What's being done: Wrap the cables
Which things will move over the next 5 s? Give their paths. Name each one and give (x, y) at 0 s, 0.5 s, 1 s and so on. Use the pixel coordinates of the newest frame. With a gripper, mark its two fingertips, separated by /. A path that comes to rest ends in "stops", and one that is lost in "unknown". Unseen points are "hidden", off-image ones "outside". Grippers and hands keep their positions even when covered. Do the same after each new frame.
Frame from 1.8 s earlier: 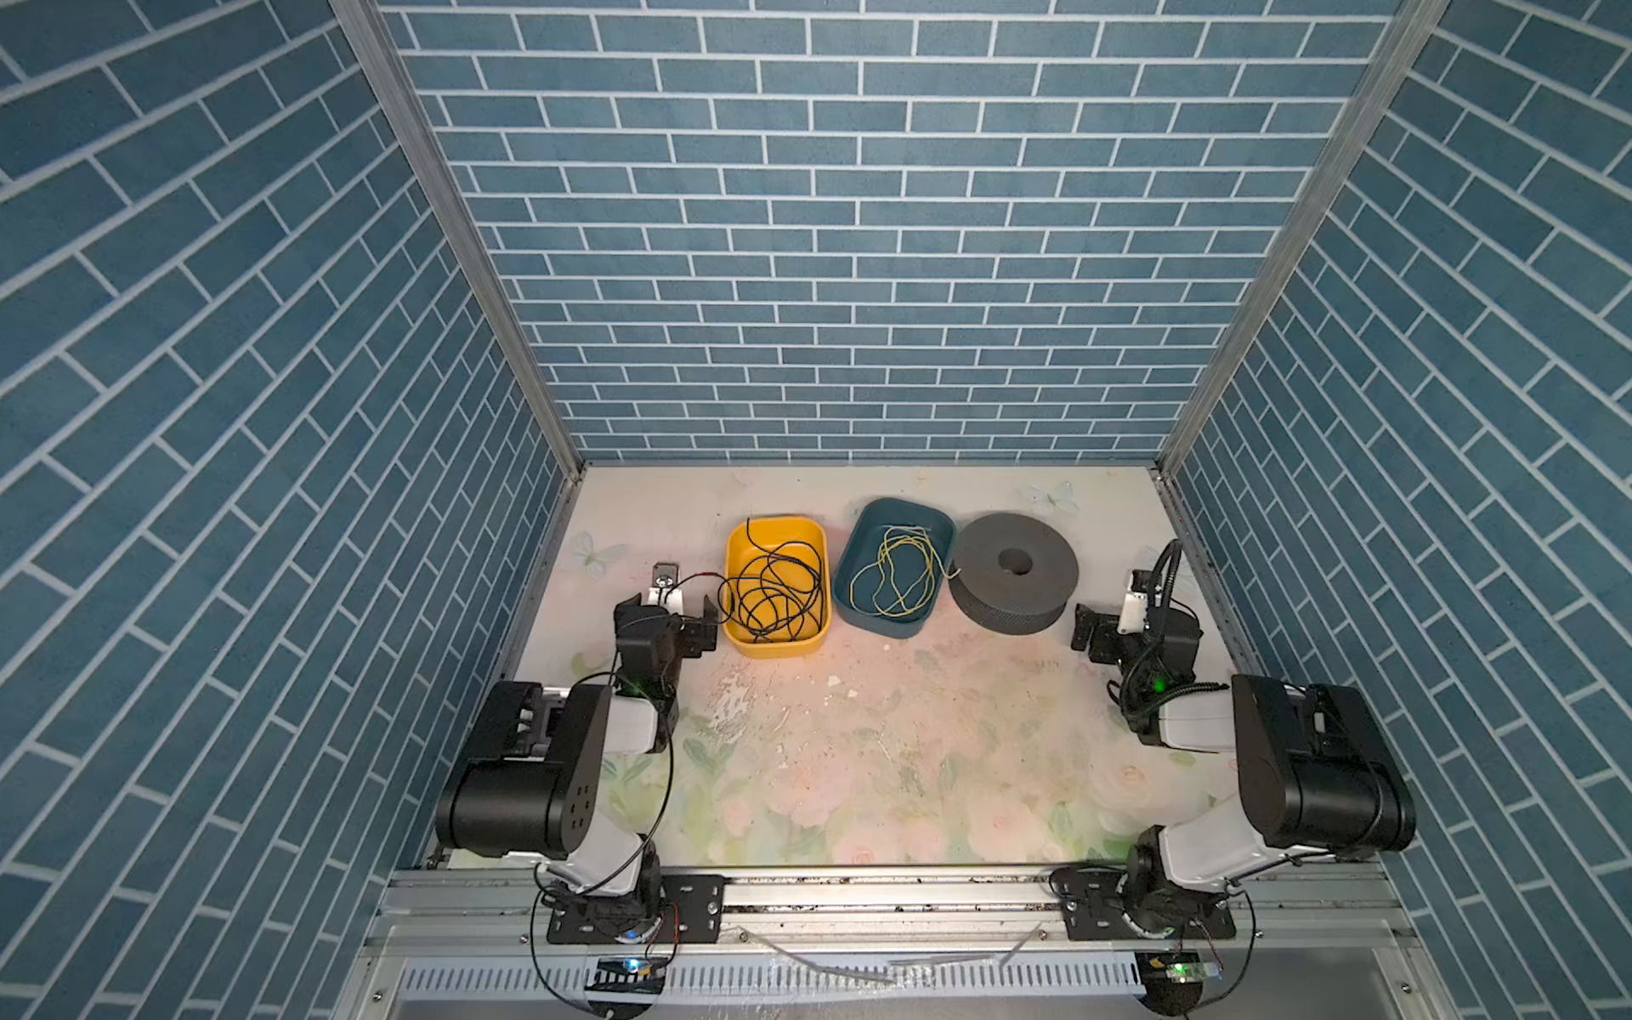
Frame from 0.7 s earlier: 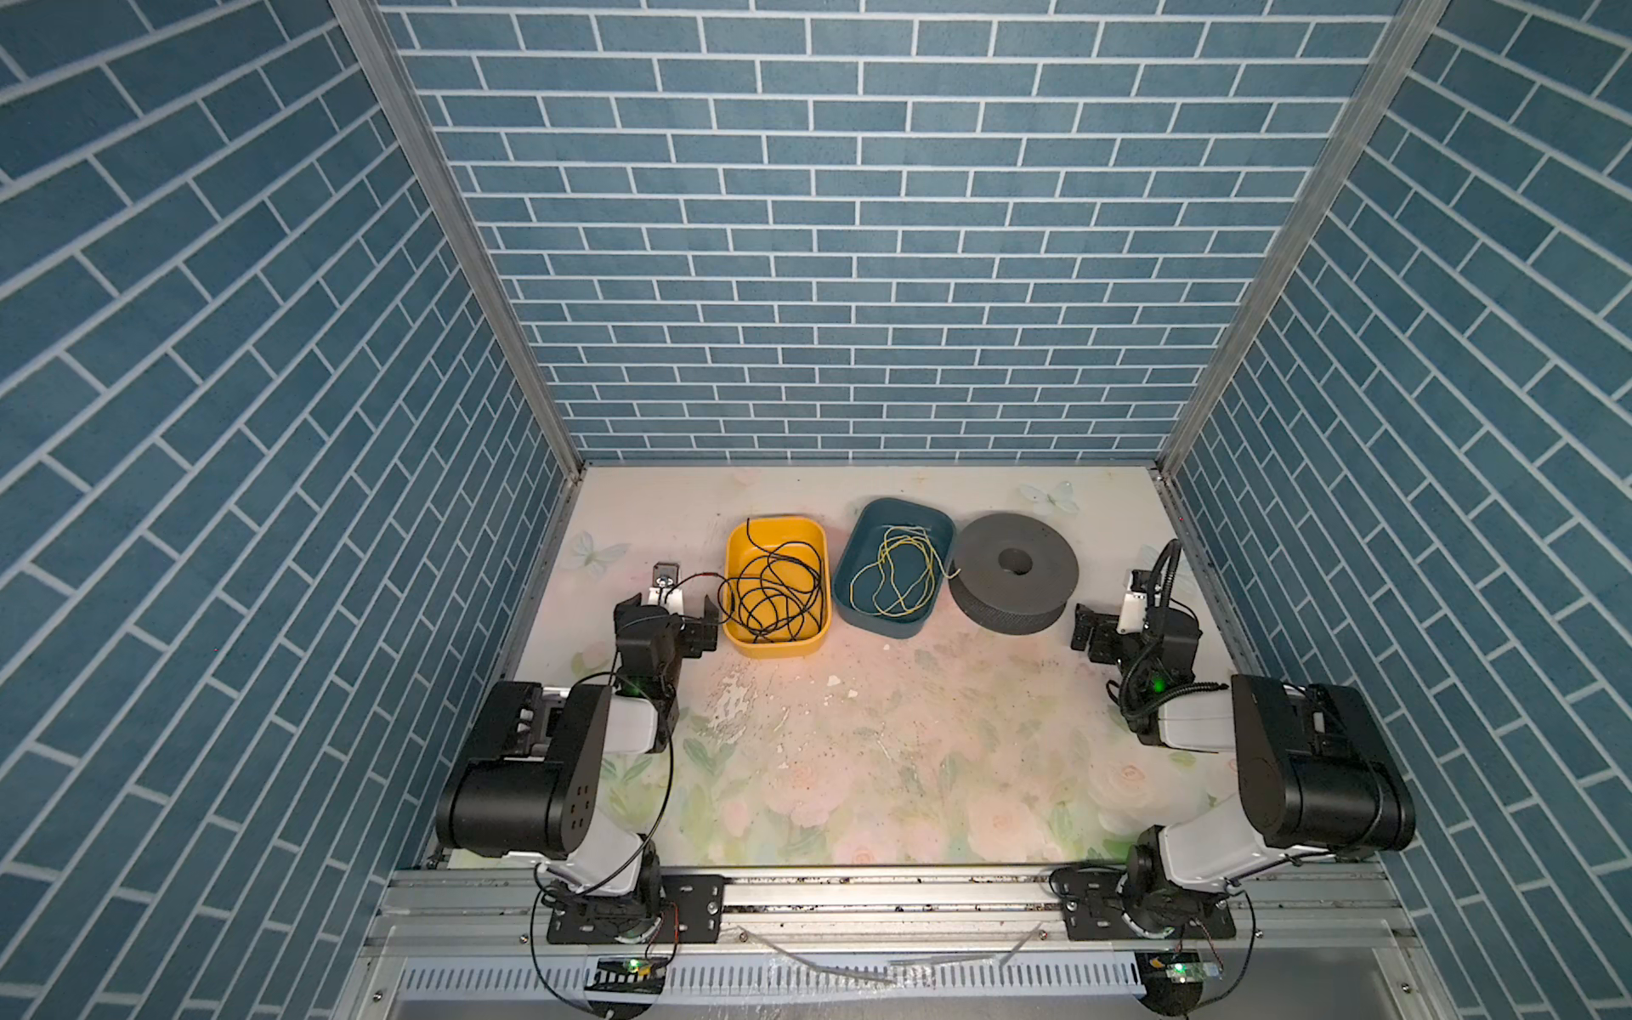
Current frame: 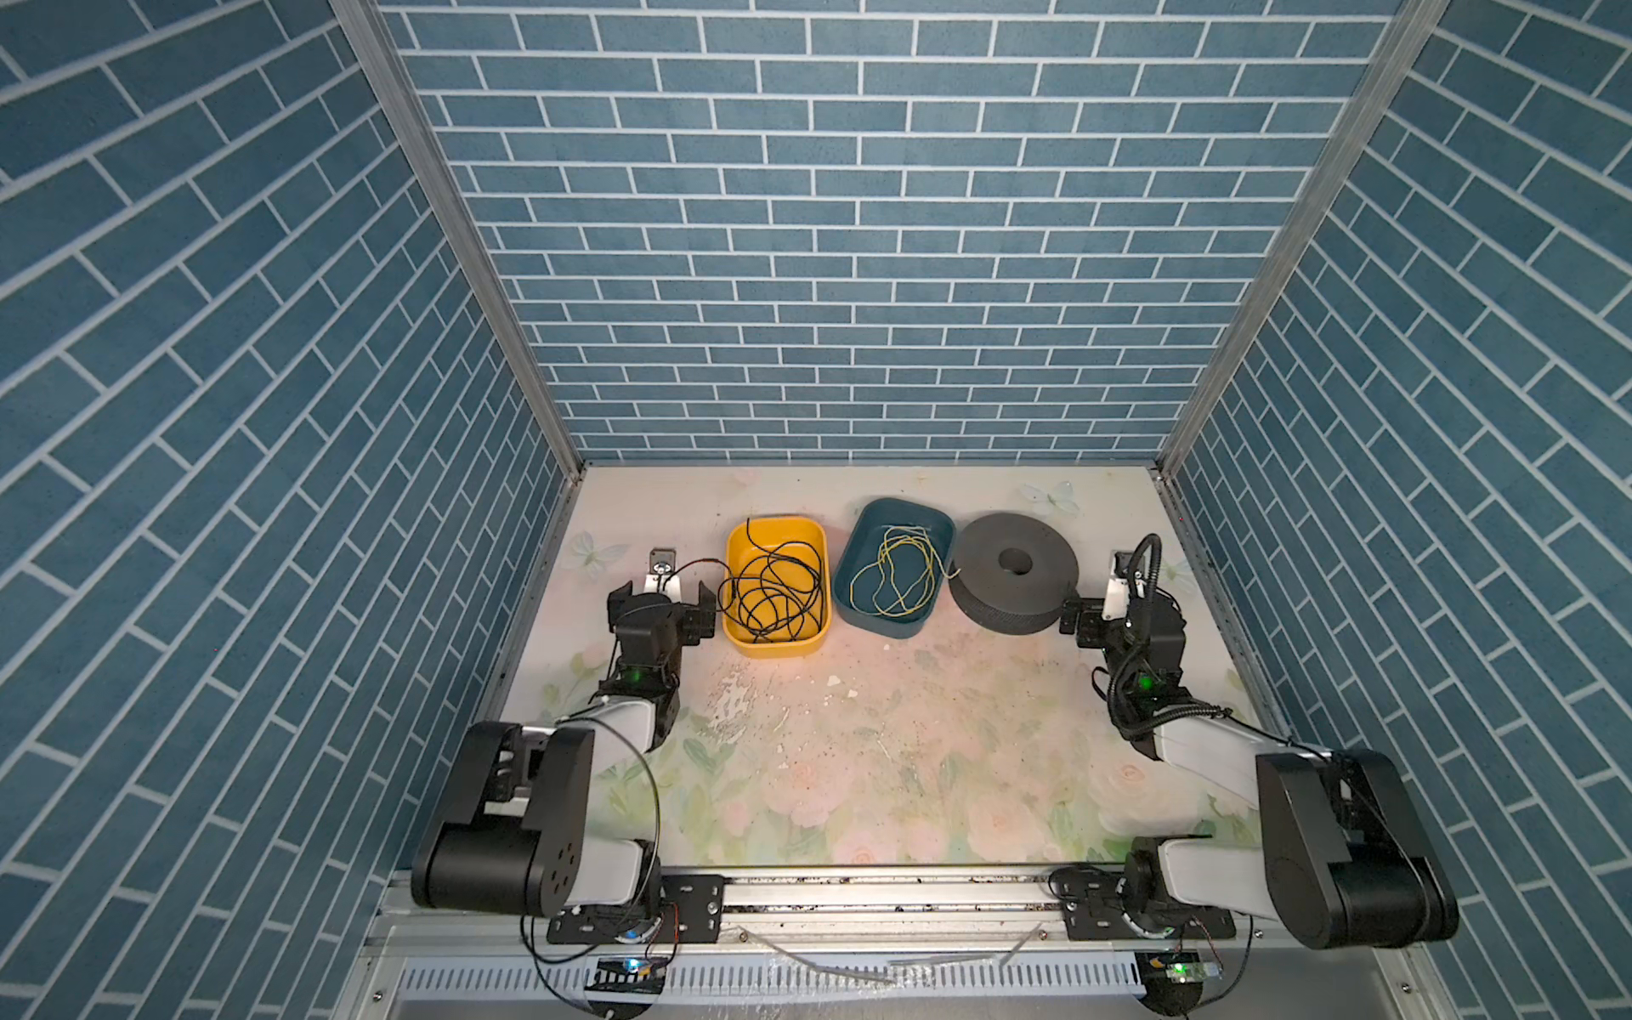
yellow cable: (900, 569) (900, 569) (900, 569) (900, 569) (900, 569) (900, 567) (899, 556) (898, 541) (903, 578) (905, 602) (905, 598)
robot's left gripper: (636, 585)/(701, 587) (645, 533)/(715, 525) (687, 572)/(752, 568) (699, 610)/(762, 609) (706, 613)/(768, 613) (710, 616)/(771, 617) (713, 618)/(773, 619) (732, 617)/(786, 618) (789, 636)/(826, 640) (809, 648)/(836, 652) (833, 648)/(864, 653)
robot's right gripper: (1072, 586)/(1138, 589) (1055, 552)/(1118, 561) (976, 565)/(1031, 565) (900, 567)/(943, 560) (883, 582)/(908, 576) (893, 586)/(898, 585) (899, 559)/(900, 559) (912, 552)/(913, 551) (925, 613)/(926, 613) (928, 640)/(929, 640) (932, 633)/(933, 633)

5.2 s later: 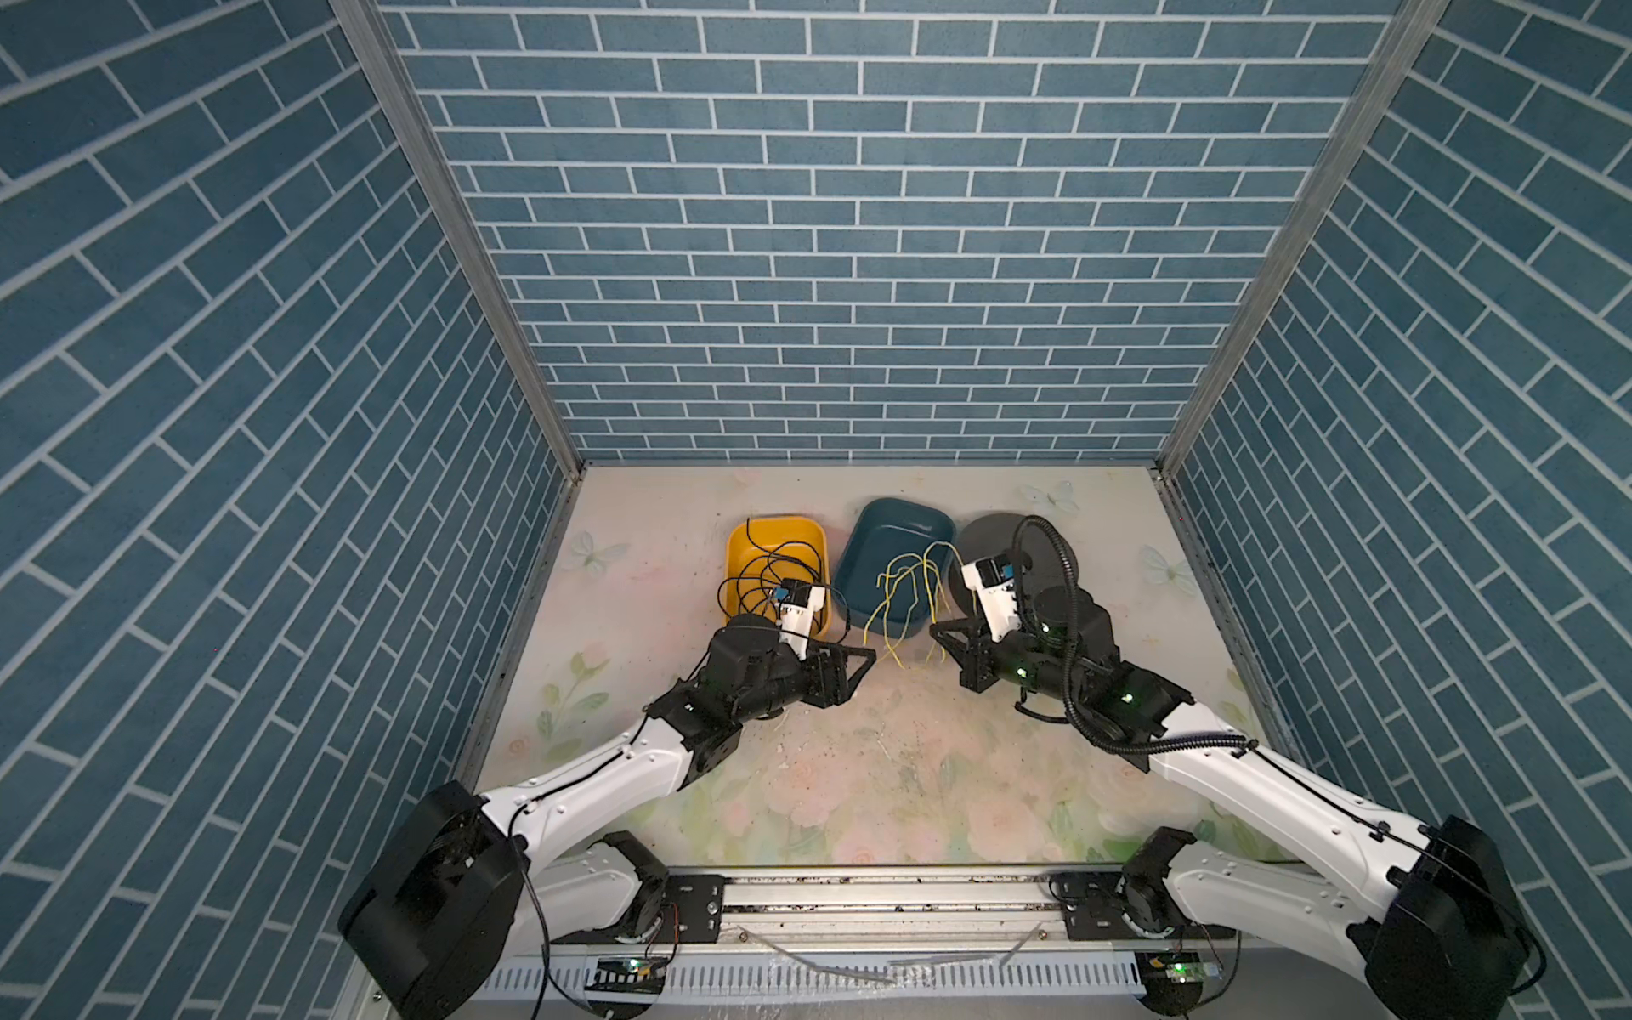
yellow cable: (908, 594) (908, 589) (897, 582) (889, 583) (905, 594) (918, 620) (926, 632) (938, 644) (936, 648) (934, 653) (931, 660)
robot's left gripper: (845, 651)/(875, 658) (856, 644)/(871, 646) (847, 629)/(848, 629) (777, 626)/(779, 626) (739, 635)/(740, 635) (708, 650)/(710, 650) (697, 656)/(699, 656) (753, 659)/(755, 659) (795, 638)/(797, 638) (813, 634)/(814, 634) (819, 633)/(821, 633)
robot's right gripper: (931, 630)/(932, 630) (930, 627)/(931, 627) (935, 628)/(936, 628) (967, 616)/(968, 616) (1027, 617)/(1028, 617) (1110, 639)/(1111, 640) (1152, 654)/(1153, 654) (1099, 631)/(1138, 653) (1017, 605)/(1053, 601) (911, 611)/(941, 588) (843, 606)/(867, 578)

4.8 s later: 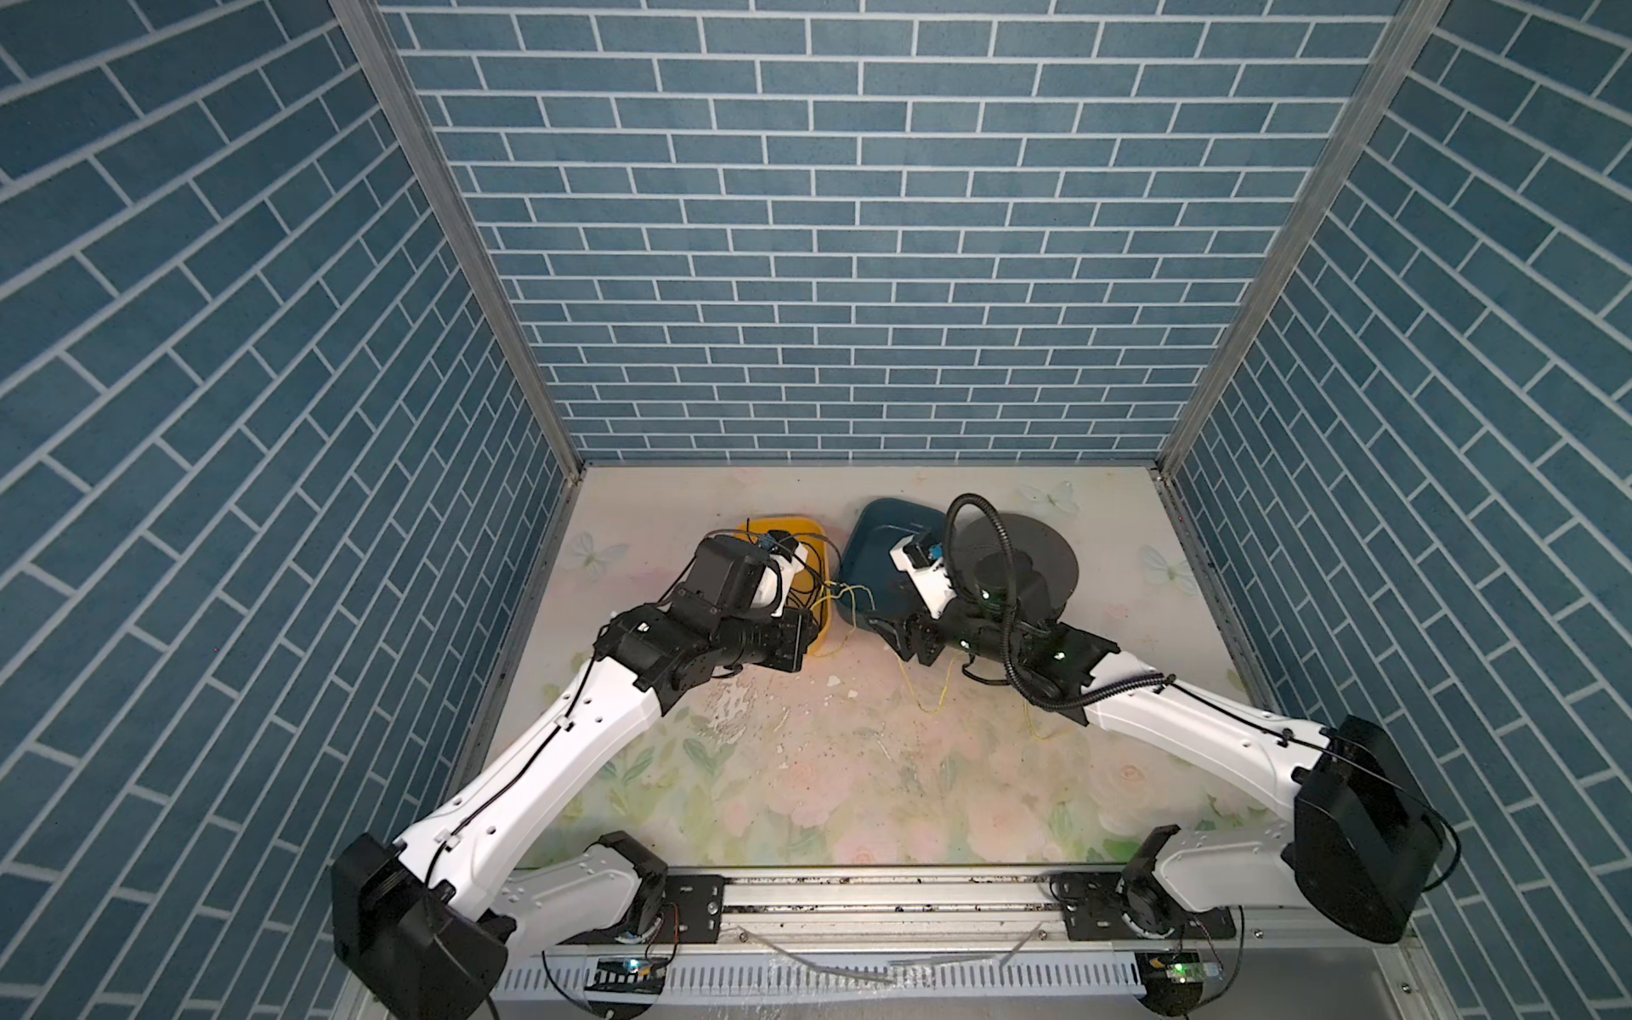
yellow cable: (933, 655) (928, 668) (926, 673) (926, 676) (921, 677) (917, 678) (913, 677) (913, 661) (912, 620) (910, 663) (908, 692)
robot's left gripper: (817, 633)/(818, 634) (820, 632)/(822, 633) (813, 627)/(824, 629) (785, 628)/(826, 635) (806, 615)/(843, 622) (828, 581)/(856, 587) (802, 567)/(805, 567) (756, 576)/(757, 577) (705, 578)/(707, 578) (675, 598)/(677, 599) (669, 603)/(671, 603)
robot's right gripper: (865, 614)/(891, 586) (817, 610)/(839, 580) (816, 594)/(817, 593) (839, 556)/(840, 555) (865, 534)/(867, 533) (861, 544)/(862, 543) (878, 541)/(879, 541) (883, 534)/(884, 533) (861, 517)/(884, 499) (915, 585)/(963, 564) (999, 658)/(1052, 654)

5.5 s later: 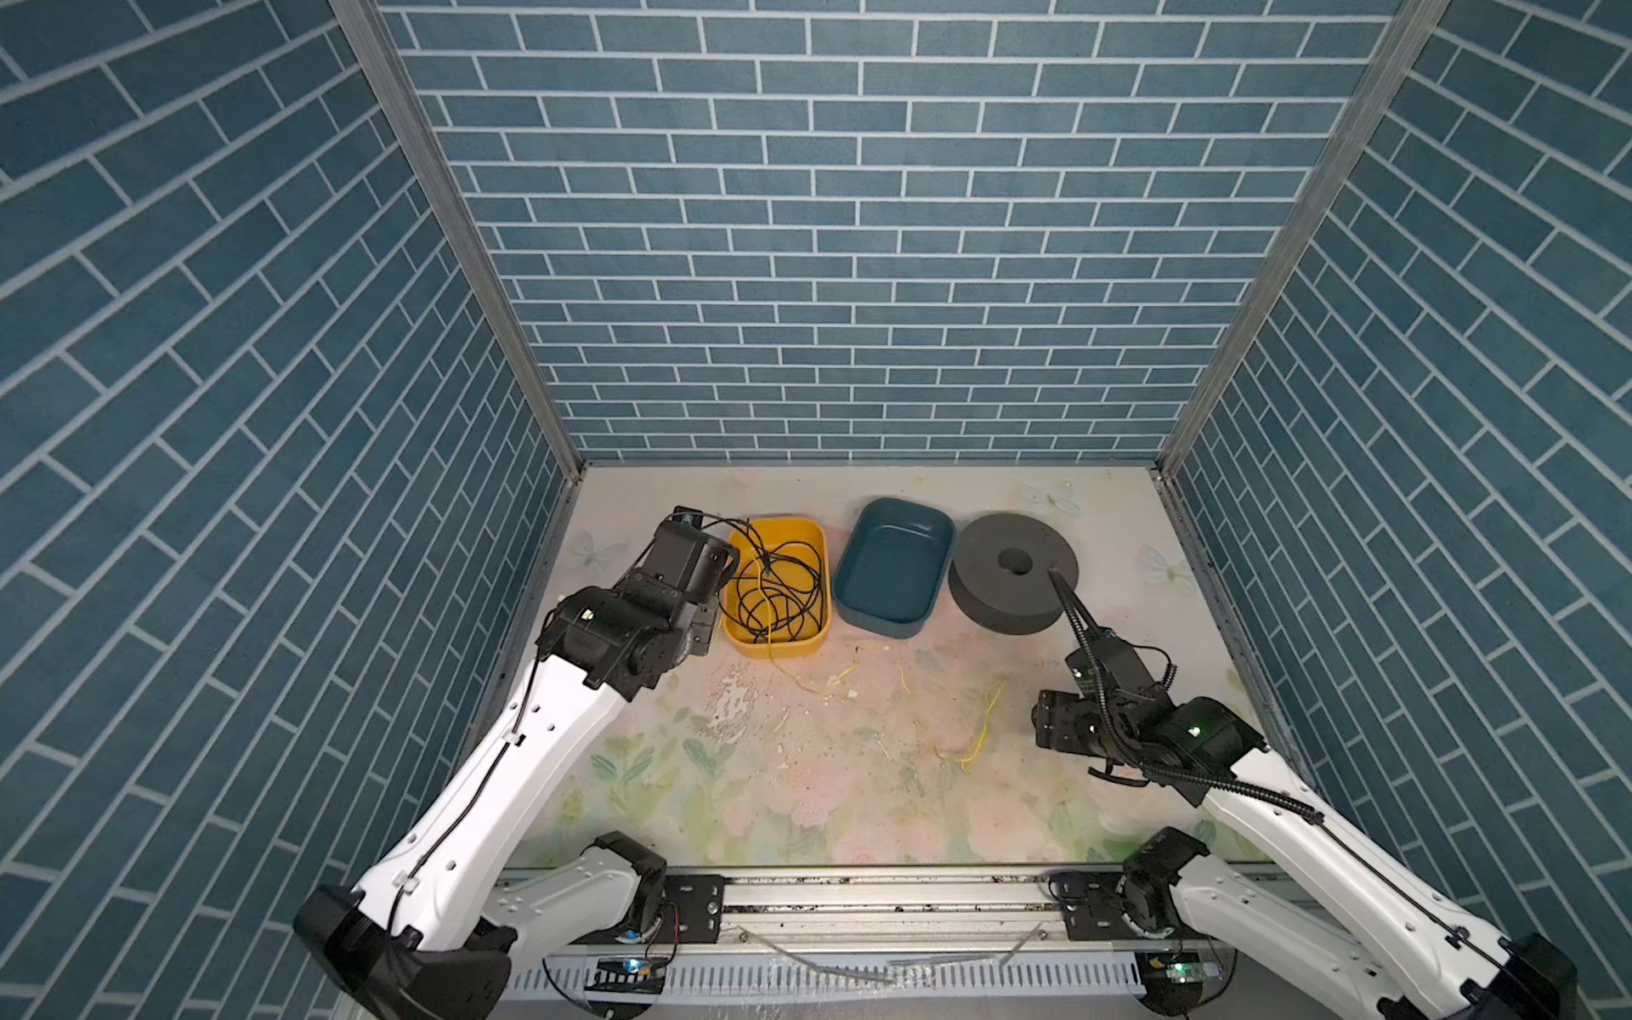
yellow cable: (908, 701) (908, 701) (908, 696) (901, 666) (894, 633) (889, 604) (909, 616) (930, 633) (947, 657) (955, 672) (953, 692)
robot's left gripper: (668, 604)/(670, 604) (672, 607)/(674, 607) (676, 608)/(678, 609) (668, 606)/(670, 606) (631, 604)/(633, 604) (558, 613)/(560, 613) (574, 614)/(576, 613) (656, 607)/(658, 607) (716, 623)/(717, 624) (738, 634)/(740, 635) (726, 650)/(727, 650)
robot's right gripper: (1034, 714)/(1087, 723) (982, 732)/(1022, 742) (974, 721)/(993, 726) (981, 711)/(984, 712) (1081, 647)/(1082, 647) (1223, 643)/(1224, 644) (1234, 644)/(1235, 645) (1182, 621)/(1225, 651) (1132, 597)/(1194, 631) (1082, 583)/(1125, 612) (1061, 587)/(1087, 611)

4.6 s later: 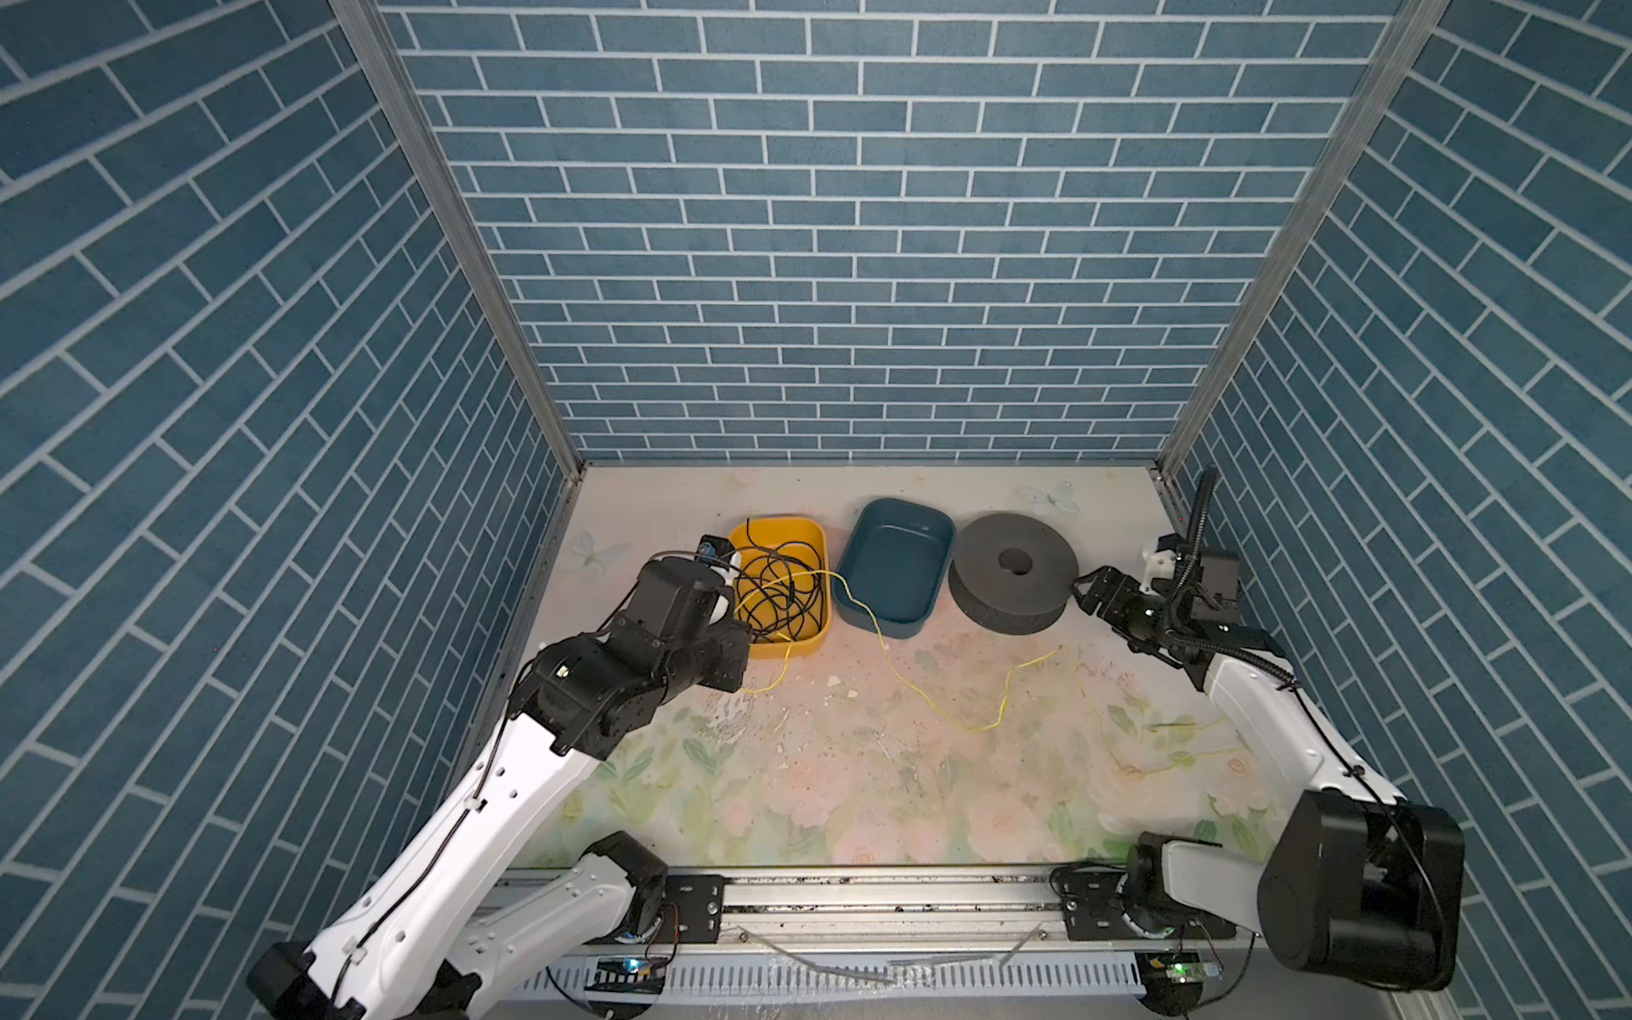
yellow cable: (956, 676) (951, 697) (951, 699) (951, 699) (959, 702) (973, 707) (983, 707) (986, 704) stops
dark gray spool: (1012, 571) (1012, 571) (1011, 568) (1020, 558) (1026, 578) (1013, 591) (986, 590) stops
robot's left gripper: (736, 633)/(738, 633) (720, 659)/(721, 660) (713, 672)/(715, 672) (715, 676)/(716, 676) (726, 670)/(728, 671) (754, 665)/(756, 665) (765, 662)/(767, 663) (772, 658)/(774, 659) (779, 655)/(781, 656) (781, 654)/(782, 655) (806, 648)/(807, 649)
robot's right gripper: (1073, 584)/(1110, 612) (1057, 587)/(1081, 611) (1043, 575)/(1055, 593) (1050, 556)/(1050, 558) (1057, 565)/(1058, 565) (1005, 583)/(1007, 584) (970, 581)/(972, 581) (961, 573)/(963, 573) (944, 562)/(964, 563) (936, 561)/(970, 562) (930, 568)/(982, 555)

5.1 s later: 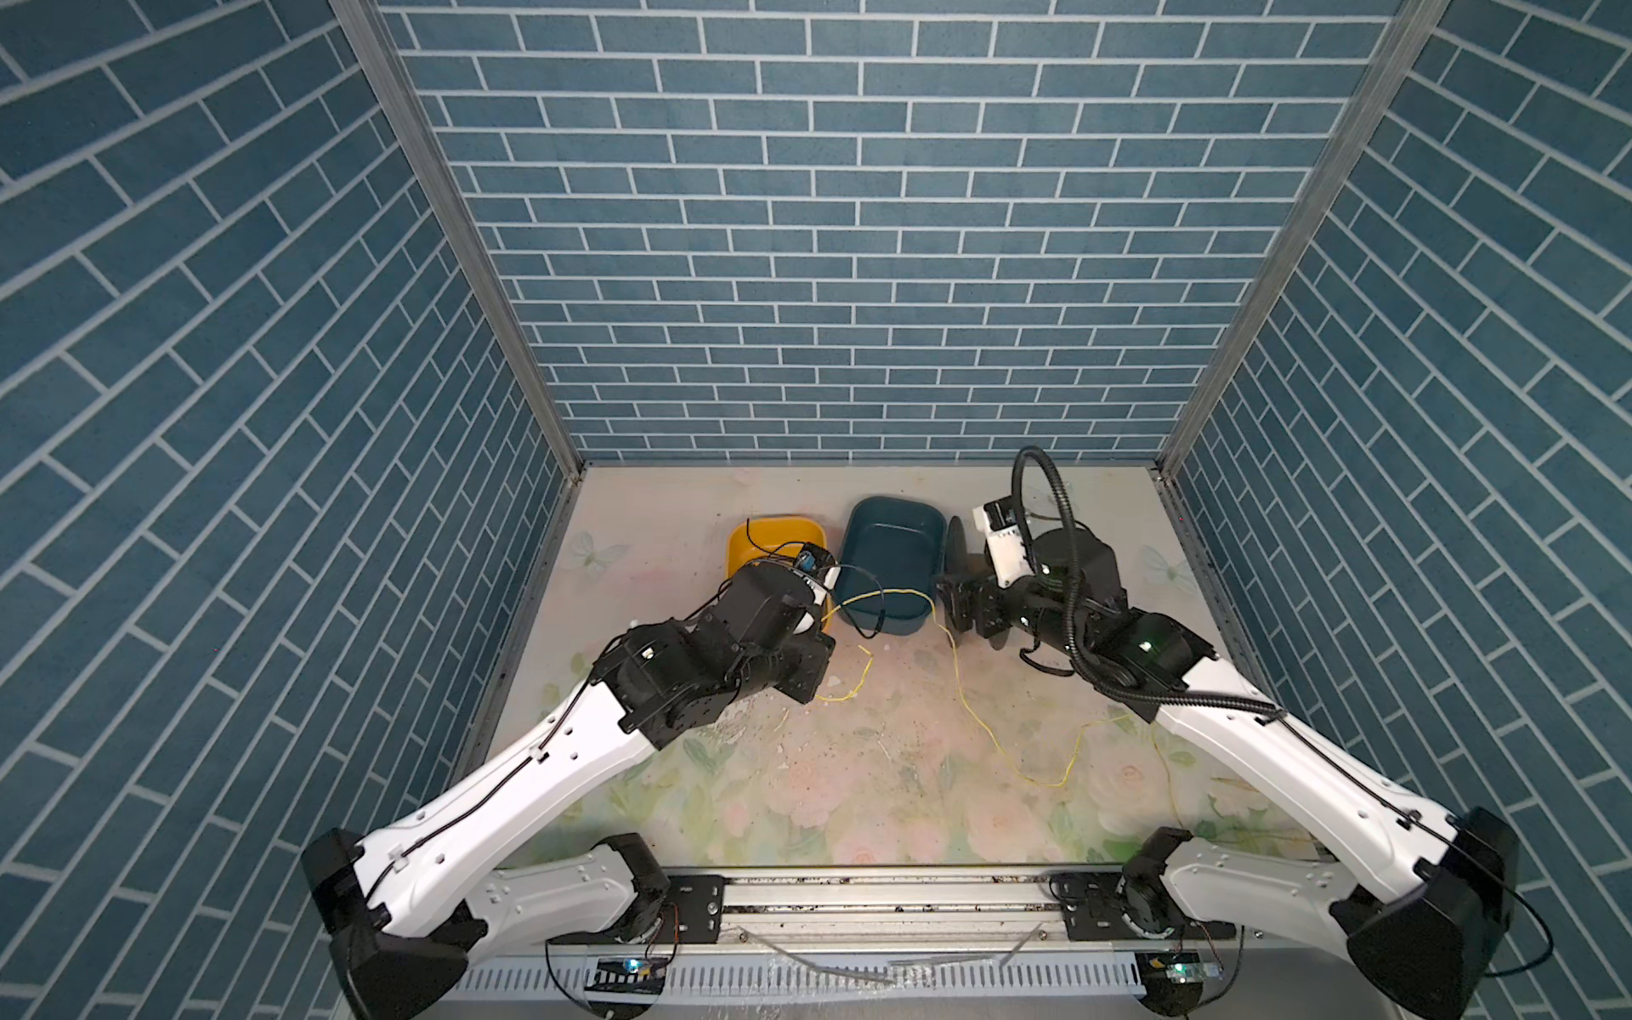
yellow cable: (1000, 704) (1018, 704) (1030, 702) (1044, 687) (1077, 644) (1087, 621) (1097, 604) (1105, 602) (1117, 603) (1117, 615) (1117, 617)
robot's left gripper: (820, 640)/(821, 641) (862, 622)/(863, 623) (896, 627)/(897, 628) (893, 601)/(920, 624) (884, 579)/(946, 625) (901, 591)/(958, 630) (921, 599)/(974, 636) (950, 583)/(987, 606) (950, 586)/(974, 600) (957, 584)/(962, 588) (942, 594)/(945, 595)
robot's right gripper: (934, 579)/(984, 559) (953, 618)/(994, 588) (967, 615)/(990, 601) (1002, 603)/(1004, 602) (1087, 572)/(1088, 572) (1095, 542)/(1097, 542) (1103, 525)/(1104, 525) (1117, 529)/(1118, 529) (1131, 535)/(1132, 536) (1128, 550)/(1129, 550) (1125, 552)/(1126, 552)

